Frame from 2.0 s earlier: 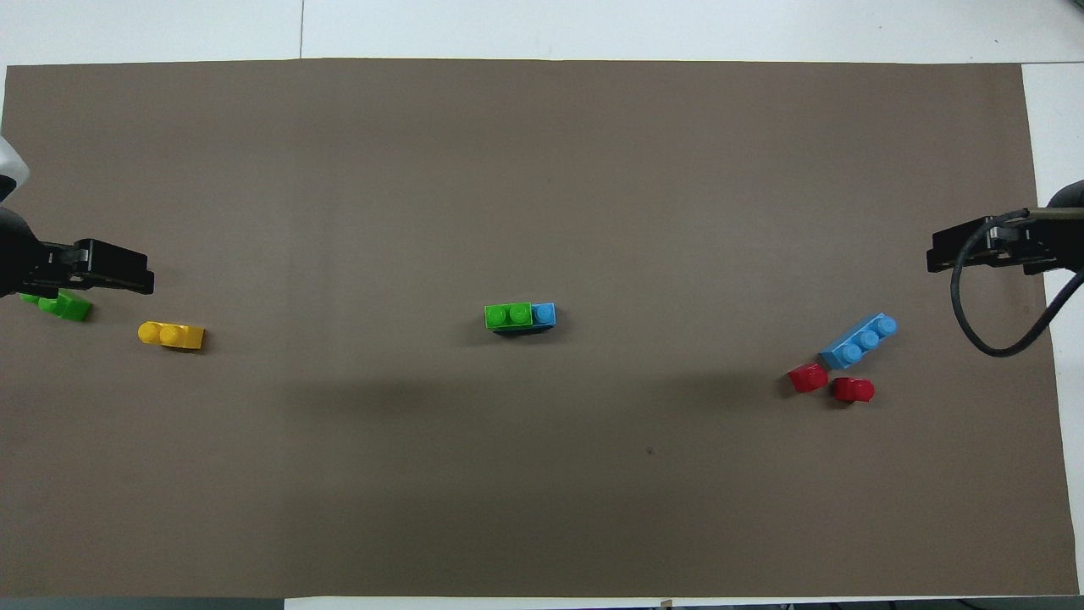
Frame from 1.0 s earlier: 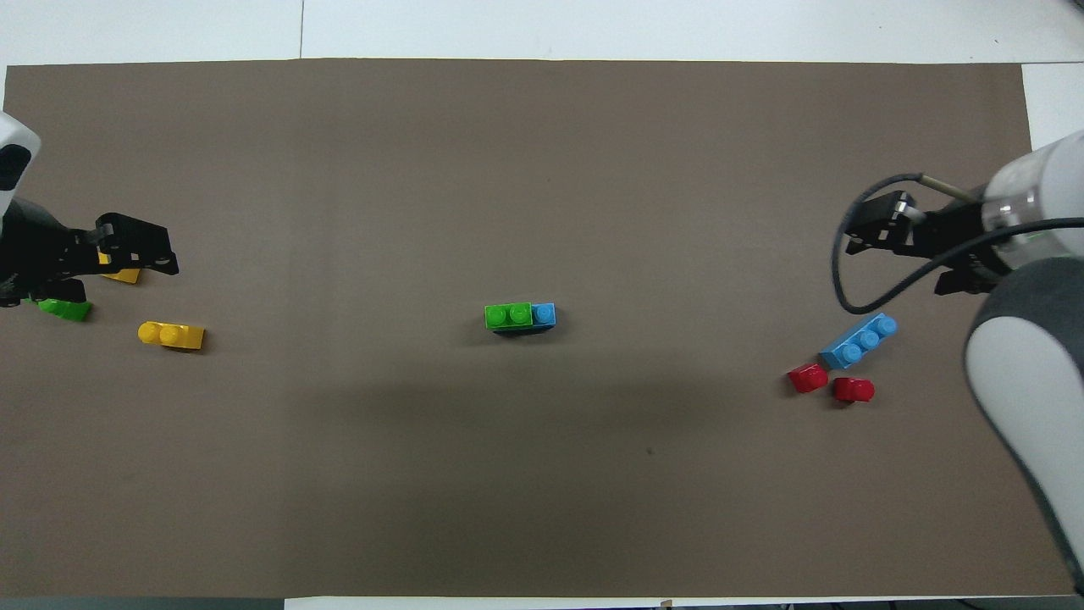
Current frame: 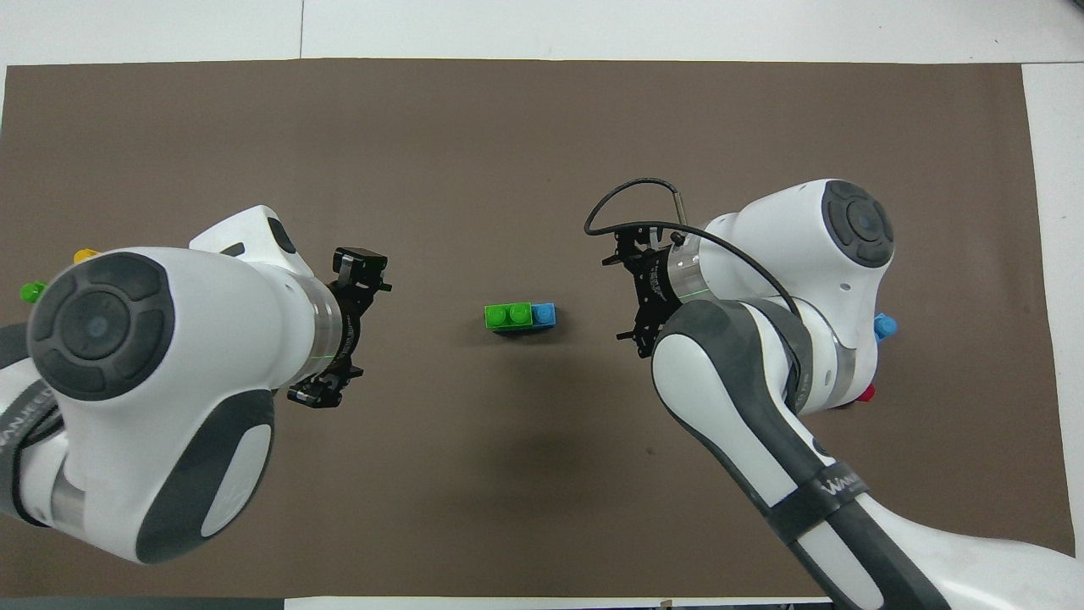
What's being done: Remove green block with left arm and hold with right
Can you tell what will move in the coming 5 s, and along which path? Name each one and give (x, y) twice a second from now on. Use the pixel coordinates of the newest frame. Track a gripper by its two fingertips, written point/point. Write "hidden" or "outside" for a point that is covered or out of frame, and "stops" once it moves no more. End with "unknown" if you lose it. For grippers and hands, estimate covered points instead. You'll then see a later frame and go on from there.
green block: (508, 317) (508, 317) (508, 317) (508, 317) (510, 312) (510, 312) hidden (503, 295) (454, 296) (318, 268) (189, 252)
long blue block: (523, 319) (523, 319) (523, 319) (523, 319) (523, 314) (523, 313) (525, 309) (528, 307) (533, 297) (732, 254) (793, 270)
robot's left gripper: (377, 285)/(351, 363) (441, 294)/(446, 365) (457, 283)/(473, 348) (466, 278)/(484, 341) (487, 269)/(505, 330) (486, 270)/(504, 330) (496, 293)/(502, 316) (495, 288)/(501, 312) (437, 283)/(440, 310) (306, 250)/(301, 278) (183, 233)/(174, 259)
robot's right gripper: (620, 332)/(607, 265) (584, 335)/(575, 274) (554, 339)/(547, 279) (544, 338)/(539, 285) (544, 320)/(542, 296) (544, 319)/(542, 297) (547, 313)/(545, 291) (546, 310)/(544, 289) (560, 302)/(558, 281) (756, 257)/(750, 236) (809, 275)/(804, 253)

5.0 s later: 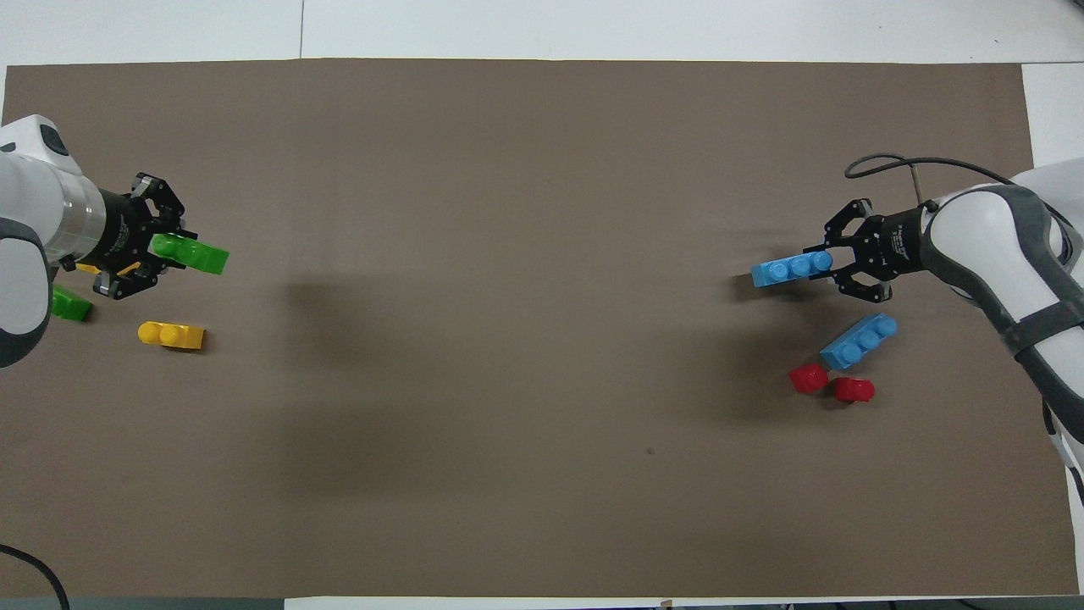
robot's left gripper: (186, 234)/(176, 259) (176, 230)/(165, 252) (208, 232)/(196, 251) (214, 224)/(190, 254) (197, 196)/(155, 243) (168, 196)/(113, 239) (104, 217)/(23, 245) (105, 259)/(14, 275) (117, 277)/(26, 288) stops
robot's right gripper: (808, 274)/(803, 253) (811, 284)/(807, 263) (814, 287)/(809, 266) (820, 292)/(812, 255) (848, 284)/(829, 223) (944, 264)/(887, 211) (1036, 261)/(949, 241) (1036, 270)/(947, 259) (1046, 268)/(956, 262) (1049, 266)/(958, 261) (1061, 264)/(967, 263)

